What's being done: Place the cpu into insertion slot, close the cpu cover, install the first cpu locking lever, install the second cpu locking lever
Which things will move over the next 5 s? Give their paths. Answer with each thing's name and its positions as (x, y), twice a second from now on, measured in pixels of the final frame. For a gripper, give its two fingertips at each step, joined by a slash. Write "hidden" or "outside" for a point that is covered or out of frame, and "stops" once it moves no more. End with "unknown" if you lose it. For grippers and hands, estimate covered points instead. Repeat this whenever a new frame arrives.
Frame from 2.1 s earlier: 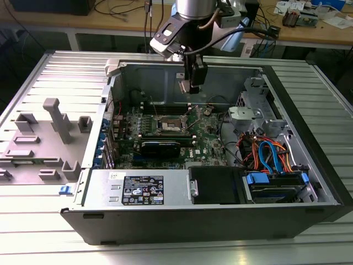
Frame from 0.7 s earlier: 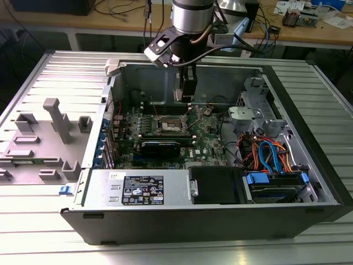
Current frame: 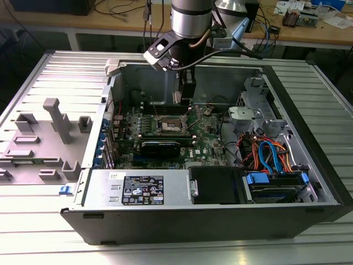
square silver CPU chip: (182, 98) (182, 98) (182, 98) (182, 99) (181, 102) (180, 106) (178, 109) (175, 112) (172, 114) stops
gripper: (184, 104)/(182, 92) (184, 104)/(182, 92) (184, 104)/(182, 92) (184, 105)/(182, 94) (184, 108)/(182, 97) (183, 112)/(182, 100) (179, 114)/(177, 103) (175, 117)/(174, 106) (173, 121)/(172, 110) stops

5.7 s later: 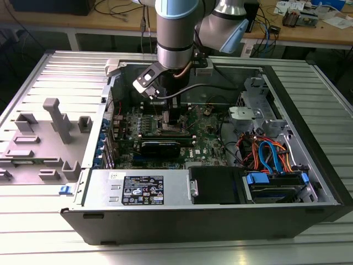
gripper: (172, 123)/(171, 112) (172, 125)/(171, 114) (172, 127)/(171, 116) (172, 128)/(171, 117) (172, 129)/(171, 118) stops

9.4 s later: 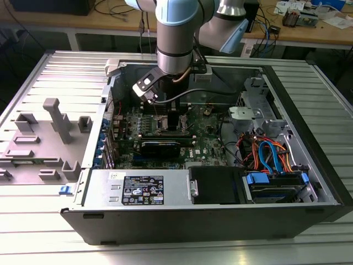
gripper: (172, 129)/(171, 113) (172, 129)/(171, 114) (172, 125)/(171, 118) (171, 121)/(171, 121) (171, 121)/(171, 121) (171, 121)/(171, 121) (171, 121)/(171, 121) (172, 120)/(172, 120) (172, 119)/(172, 119) (172, 117)/(172, 117) (172, 116)/(172, 116)

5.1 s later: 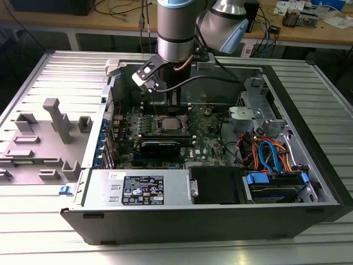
gripper: (172, 115)/(172, 115) (172, 115)/(172, 114) (172, 114)/(172, 113) (172, 112)/(172, 112) (172, 110)/(172, 110) (173, 108)/(173, 108) (173, 105)/(173, 105) (173, 105)/(173, 104) (173, 104)/(173, 104) (176, 104)/(176, 104) (181, 105)/(181, 104)

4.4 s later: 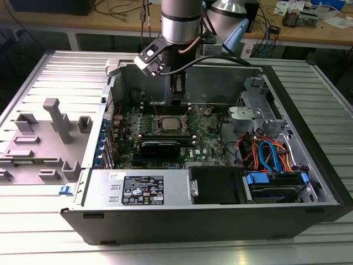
gripper: (175, 104)/(175, 104) (180, 104)/(180, 104) (183, 105)/(183, 105) (186, 105)/(186, 105) (188, 105)/(188, 105) (190, 105)/(190, 105) (193, 105)/(193, 105) (195, 105)/(195, 105) stops

